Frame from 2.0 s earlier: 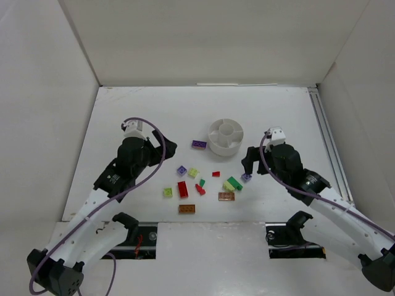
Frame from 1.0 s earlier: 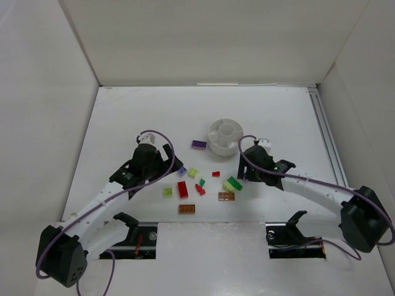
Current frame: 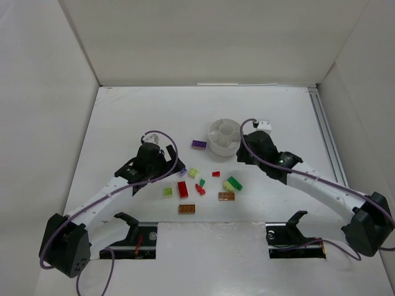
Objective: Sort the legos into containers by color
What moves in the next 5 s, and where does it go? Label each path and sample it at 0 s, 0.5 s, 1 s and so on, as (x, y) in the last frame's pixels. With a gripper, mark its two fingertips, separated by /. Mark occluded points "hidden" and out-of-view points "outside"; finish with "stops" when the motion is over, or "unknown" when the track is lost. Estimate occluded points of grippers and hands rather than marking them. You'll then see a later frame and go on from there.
light purple square brick: (182, 171) (182, 171) (182, 171) (182, 171) (182, 171) hidden hidden hidden hidden (220, 139) hidden
robot's left gripper: (165, 173)/(184, 166) (167, 174)/(186, 168) (168, 174)/(186, 168) (169, 176)/(187, 170) (172, 173)/(188, 168) (179, 171)/(186, 169) (186, 155)/(193, 154) (215, 132)/(222, 132) (214, 136)/(225, 136) (201, 129)/(222, 129) (145, 167)/(164, 155)
robot's right gripper: (238, 153)/(248, 153) (218, 135)/(228, 133) (214, 135)/(224, 134) (214, 137)/(227, 137) (213, 137)/(228, 137) (227, 142)/(242, 142) (237, 142)/(253, 143) (262, 143)/(279, 147) (264, 144)/(281, 148) (246, 144)/(264, 142) (197, 144)/(205, 129)

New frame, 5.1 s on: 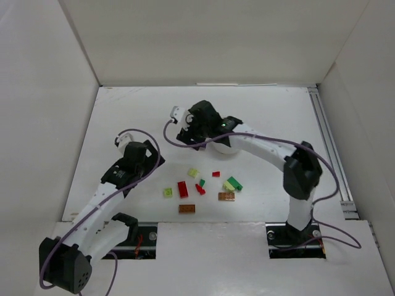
light purple square brick: hidden hidden (223, 142) (223, 142) hidden hidden hidden hidden hidden hidden (233, 142)
dark purple long brick: (199, 145) (199, 145) (201, 145) (208, 144) (223, 140) hidden hidden hidden hidden (237, 137) (237, 137)
robot's left gripper: (144, 170)/(162, 157) (143, 170)/(161, 156) (143, 171)/(161, 157) (144, 171)/(162, 157) (147, 169)/(164, 156) (147, 168)/(165, 155) (147, 168)/(165, 155) (148, 168)/(166, 156) (153, 172)/(171, 160) (154, 185)/(171, 172) (153, 187)/(169, 173)
robot's right gripper: (188, 142)/(195, 127) (192, 147)/(195, 134) (197, 147)/(199, 139) (196, 145)/(198, 138) (213, 133)/(218, 127) (217, 135)/(223, 130) (218, 138)/(226, 131) (220, 135)/(229, 128) (219, 154)/(231, 143) (207, 188)/(216, 178) (199, 196)/(207, 187)

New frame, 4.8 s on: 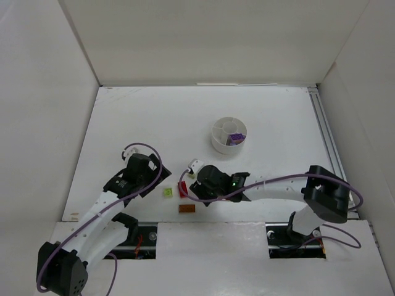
robot's left gripper: (153, 186)/(170, 173) (153, 187)/(169, 173) (154, 185)/(171, 172) (165, 179)/(184, 171) (173, 180)/(193, 177) (173, 183)/(193, 180) (177, 186)/(192, 184) (180, 186)/(187, 185) (199, 140)/(205, 139) (212, 122)/(218, 121) (218, 121)/(224, 121)
robot's right gripper: (200, 197)/(207, 188) (199, 194)/(204, 189) (201, 179)/(204, 175) (218, 132)/(223, 130) (219, 133)/(223, 131) (217, 133)/(226, 128) (226, 125)/(239, 120) (237, 133)/(251, 129) (245, 137)/(261, 133) (259, 132)/(276, 130) (262, 132)/(279, 130)

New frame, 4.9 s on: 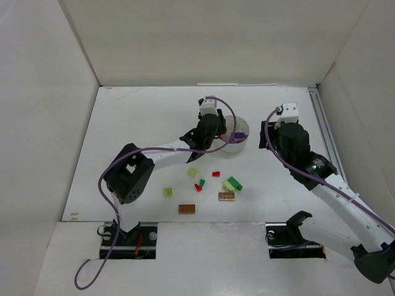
small red rectangular brick: (216, 174) (216, 174) hidden hidden hidden hidden hidden hidden (220, 132) stops
robot's left gripper: (217, 120)/(224, 120) (213, 122)/(229, 121) (187, 131)/(208, 126) (170, 171)/(189, 164) (169, 173)/(188, 166) (167, 174)/(187, 166) (167, 175)/(187, 168) (171, 176)/(192, 171) (185, 183)/(203, 183) (190, 187)/(204, 188) (193, 187)/(203, 188)
robot's right gripper: (262, 132)/(279, 130) (260, 133)/(277, 131) (218, 166)/(229, 156) (211, 179)/(220, 168) (214, 174)/(218, 169) (211, 164)/(213, 162) (217, 128)/(219, 126) (217, 128)/(225, 123) (227, 122)/(239, 117) (233, 134)/(244, 129) (235, 135)/(247, 130)

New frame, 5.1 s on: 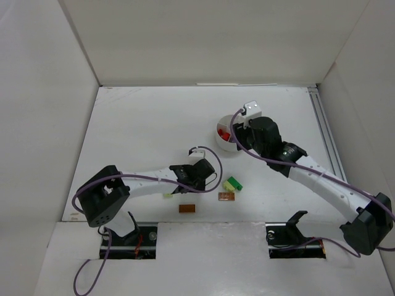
robot's left gripper: (194, 186)/(201, 187) (196, 176)/(200, 176) (216, 123)/(220, 123) (221, 126)/(226, 127) (213, 125)/(230, 129) (174, 147)/(196, 146) (159, 188)/(177, 177) (157, 192)/(174, 179) (157, 193)/(174, 180) (160, 191)/(178, 179) (160, 190)/(179, 179)
robot's right gripper: (235, 135)/(247, 131) (240, 136)/(252, 132) (263, 129)/(279, 128) (274, 128)/(298, 130) (270, 129)/(294, 130) (233, 151)/(252, 143) (198, 178)/(212, 166) (186, 180)/(197, 168) (189, 177)/(194, 172) (199, 141)/(205, 137) (224, 113)/(230, 110)

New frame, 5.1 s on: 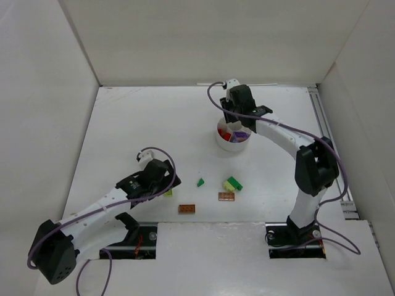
lime green square brick: (168, 192) (168, 192) (168, 192) (168, 192) (170, 191) hidden hidden hidden hidden (228, 120) (228, 120)
robot's left gripper: (160, 190)/(179, 180) (160, 190)/(180, 181) (161, 190)/(180, 181) (164, 192)/(174, 188) (167, 190)/(173, 187) (198, 128)/(205, 127) (224, 112)/(230, 112) (224, 115)/(235, 116) (207, 120)/(229, 121) (168, 158)/(188, 153) (162, 183)/(180, 175)
robot's right gripper: (226, 115)/(232, 112) (226, 120)/(233, 116) (226, 118)/(237, 113) (236, 125)/(249, 120) (243, 125)/(257, 121) (268, 130)/(290, 131) (278, 134)/(302, 137) (278, 135)/(301, 138) (272, 136)/(295, 138) (224, 173)/(241, 161) (214, 193)/(230, 181)

